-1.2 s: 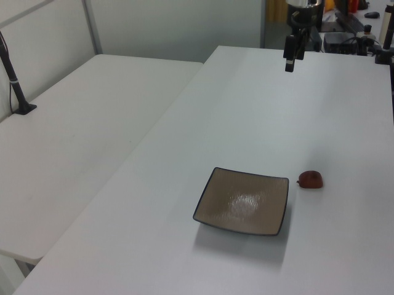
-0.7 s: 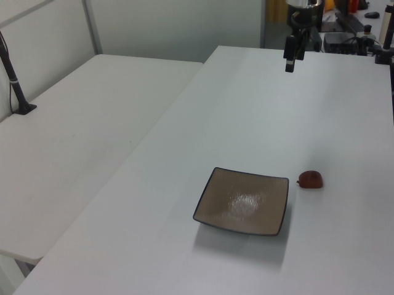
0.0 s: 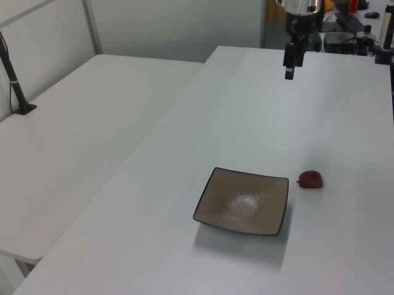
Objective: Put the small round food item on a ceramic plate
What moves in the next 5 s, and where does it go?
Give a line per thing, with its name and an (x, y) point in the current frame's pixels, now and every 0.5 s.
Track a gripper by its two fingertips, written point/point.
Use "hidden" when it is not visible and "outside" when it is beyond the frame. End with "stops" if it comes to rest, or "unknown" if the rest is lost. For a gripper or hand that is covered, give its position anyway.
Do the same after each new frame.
small reddish-brown food item: (310, 179) (310, 179) (310, 179) (310, 179) (310, 180) (314, 176) (322, 151) (283, 150) (257, 178) (252, 195) (250, 199)
gripper: (299, 68)/(290, 80) (296, 96)/(290, 110) (302, 134)/(300, 151) (302, 161)/(302, 178) (311, 176)/(313, 194) (311, 182)/(311, 187) (324, 154)/(325, 157) (284, 146)/(284, 148) (256, 186)/(254, 188) (258, 187)/(247, 195) (261, 181)/(244, 193)

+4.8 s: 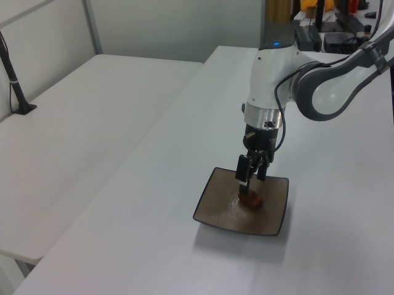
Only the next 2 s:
gripper: (260, 181)/(244, 193) (268, 175)/(255, 191) (290, 137)/(286, 158) (296, 91)/(288, 110) (306, 66)/(295, 78)

